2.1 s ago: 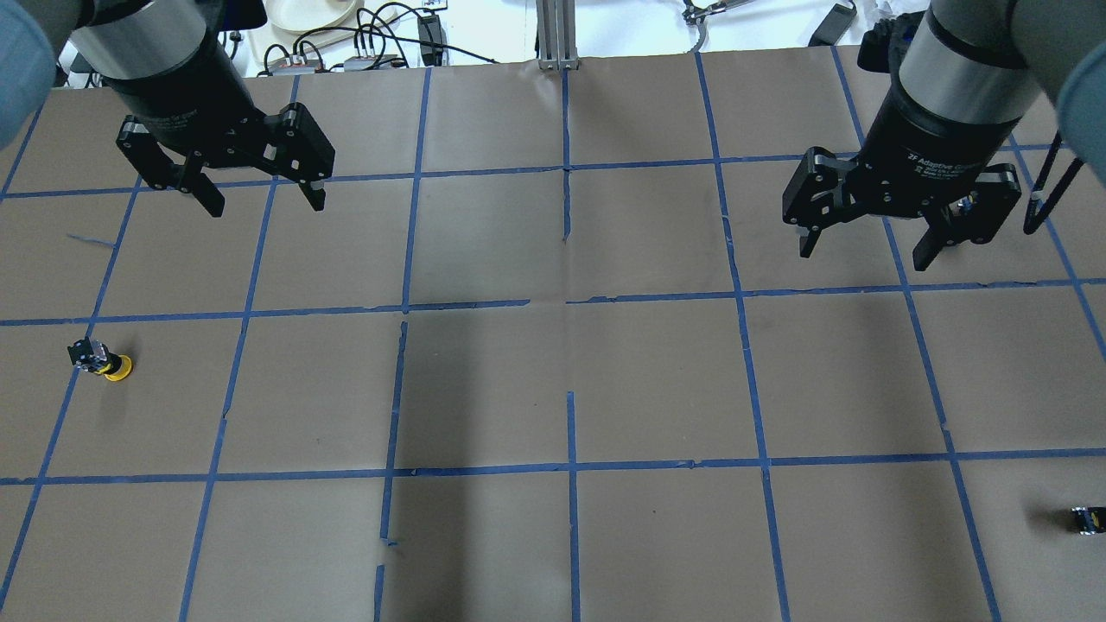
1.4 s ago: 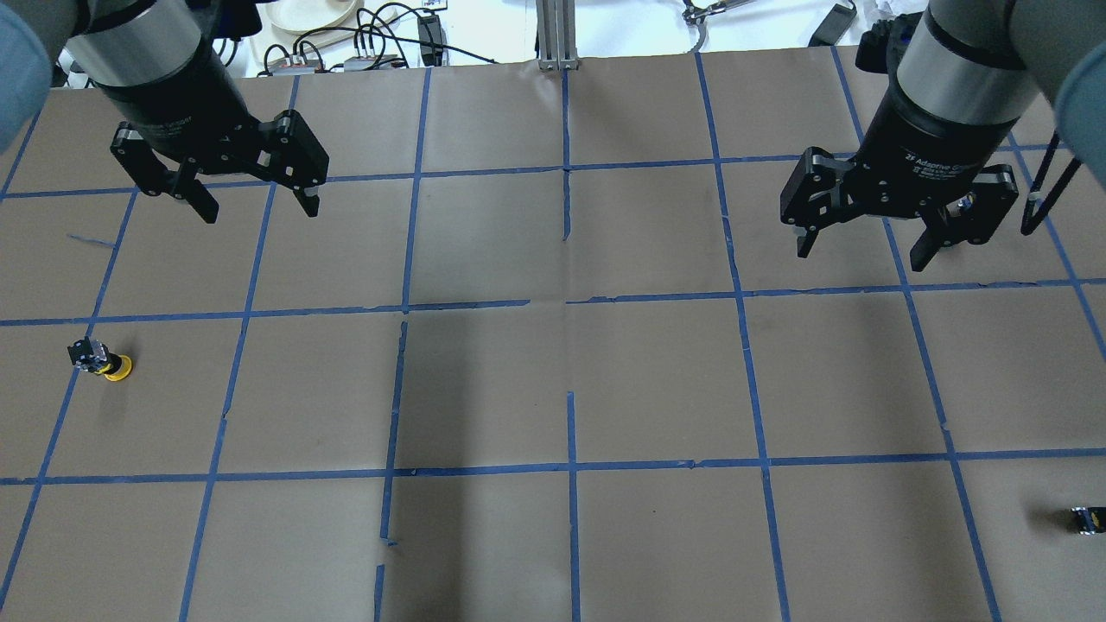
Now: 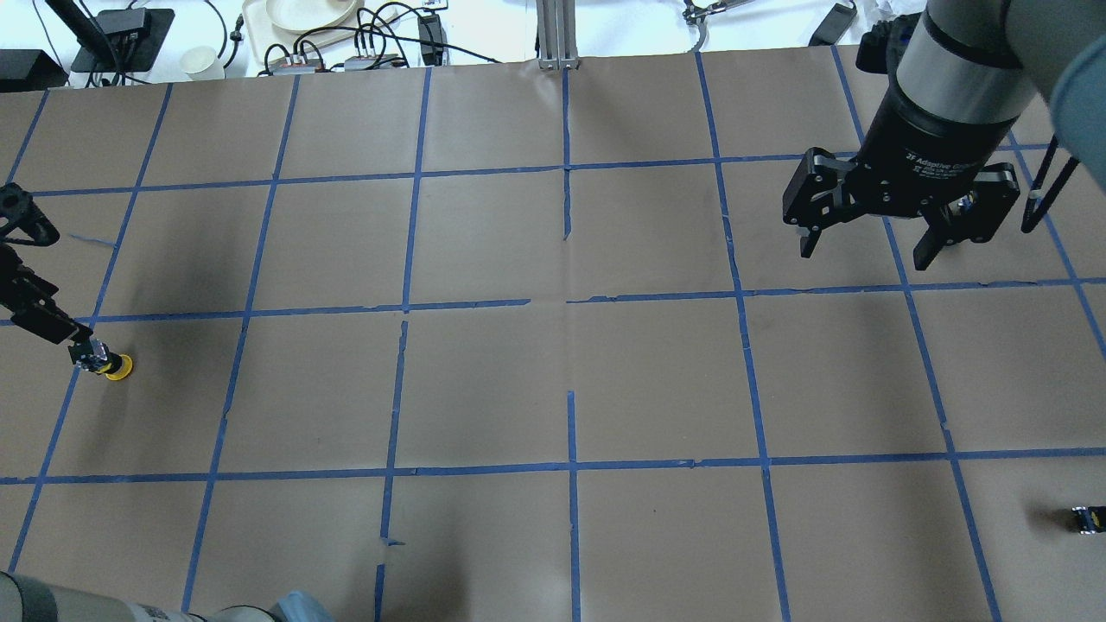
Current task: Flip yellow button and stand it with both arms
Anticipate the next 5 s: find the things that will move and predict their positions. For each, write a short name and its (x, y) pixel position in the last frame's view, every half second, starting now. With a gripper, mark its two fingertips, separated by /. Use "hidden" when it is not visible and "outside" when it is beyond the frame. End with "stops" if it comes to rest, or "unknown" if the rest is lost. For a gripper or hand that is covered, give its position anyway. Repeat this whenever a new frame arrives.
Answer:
yellow push button: (100, 361) (100, 361) (100, 361) (100, 361) (121, 355) (173, 340) (226, 325) (297, 298) (406, 248) (514, 198) (538, 183)
robot's left gripper: (49, 294)/(82, 333) (58, 304)/(79, 350) (70, 320)/(90, 365) (78, 339)/(96, 379) (85, 350)/(99, 376) (89, 321)/(98, 341) (156, 302)/(167, 318) (291, 312)/(300, 312) (424, 286)/(431, 268) (513, 221)/(516, 193) (538, 173)/(538, 140)
robot's right gripper: (809, 253)/(914, 266) (805, 254)/(909, 268) (805, 253)/(908, 267) (803, 252)/(906, 267) (802, 248)/(904, 268) (801, 250)/(903, 269) (799, 249)/(900, 271) (756, 225)/(846, 265) (729, 136)/(783, 219) (715, 107)/(751, 207) (681, 102)/(708, 213)

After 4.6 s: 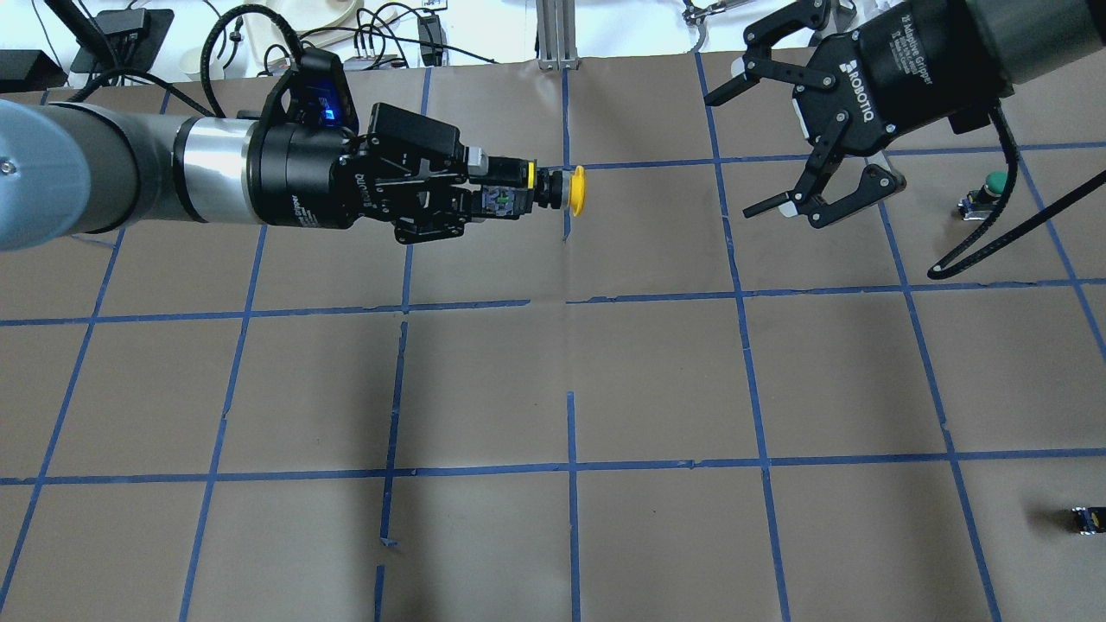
yellow push button: (532, 190) (539, 181) (546, 173) (556, 167) (566, 169) (567, 169) (567, 169) (567, 169) (574, 164) (649, 191) (756, 233)
robot's left gripper: (521, 209)/(523, 180) (539, 173)/(539, 140) (540, 175)/(540, 142) (548, 183)/(549, 150) (557, 186)/(558, 154) (557, 188)/(559, 155) (557, 188)/(559, 155) (557, 188)/(559, 156) (549, 199)/(551, 142) (531, 210)/(534, 143) (494, 252)/(513, 218)
robot's right gripper: (711, 107)/(746, 209) (675, 101)/(700, 213) (643, 77)/(664, 195) (598, 89)/(622, 202) (589, 123)/(613, 229) (590, 119)/(612, 228) (586, 133)/(604, 223) (583, 155)/(592, 203) (585, 150)/(594, 200) (639, 156)/(652, 201) (756, 214)/(784, 242)

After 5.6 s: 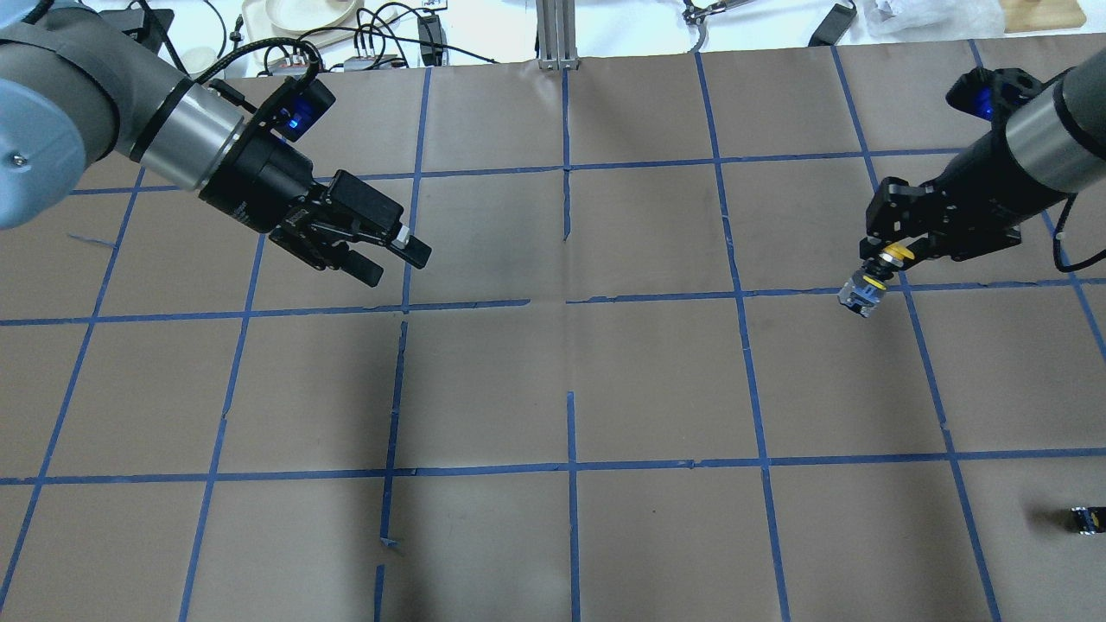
yellow push button: (874, 280) (937, 281) (999, 281) (1034, 289) (1040, 303) (1044, 314) (1039, 319) (1030, 325) (1024, 330) stops
robot's left gripper: (386, 278)/(429, 261) (332, 276)/(395, 261) (296, 242)/(381, 238) (253, 217)/(343, 213) (236, 215)/(327, 214) (236, 214)/(327, 213) (237, 214)/(328, 213) (241, 214)/(334, 214) (234, 210)/(330, 211) stops
robot's right gripper: (862, 253)/(895, 264) (940, 269)/(971, 265) (1007, 268)/(1032, 255) (1021, 287)/(1039, 268) (1031, 297)/(1043, 271) (1036, 321)/(1045, 295) (1026, 324)/(1034, 297) (1019, 329)/(1027, 303) (1024, 343)/(1039, 296) (1041, 349)/(1068, 301) (1061, 327)/outside

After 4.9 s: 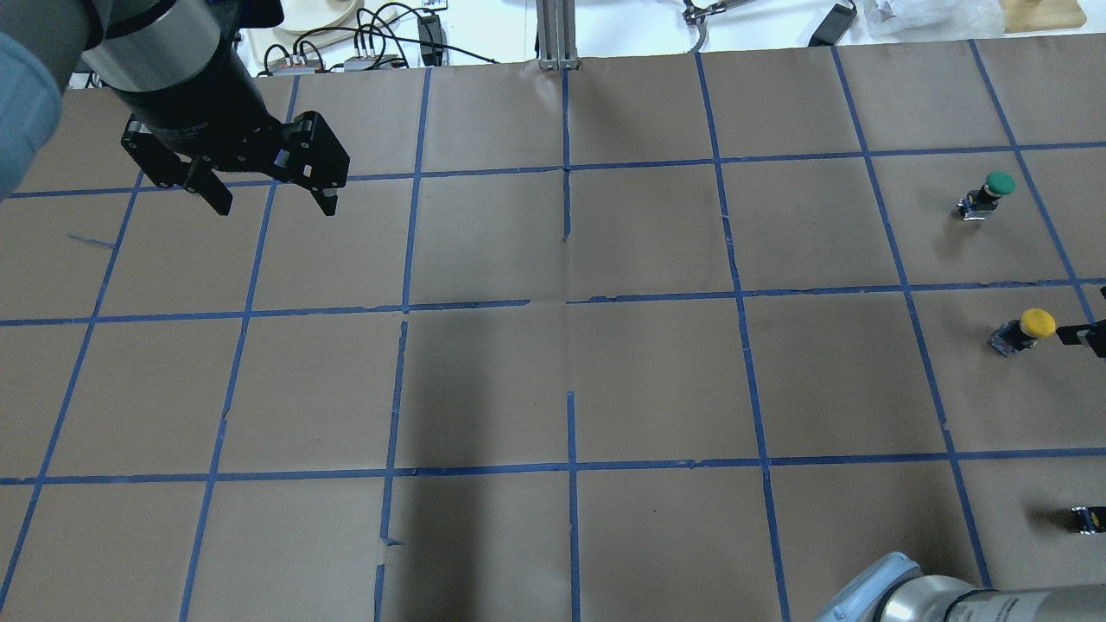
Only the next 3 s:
robot's right gripper: (1061, 338)/(1101, 300) (1052, 282)/outside (999, 217)/(1086, 227) (844, 222)/(943, 236) (811, 257)/(910, 269) (804, 214)/(904, 223) (808, 217)/(909, 225)

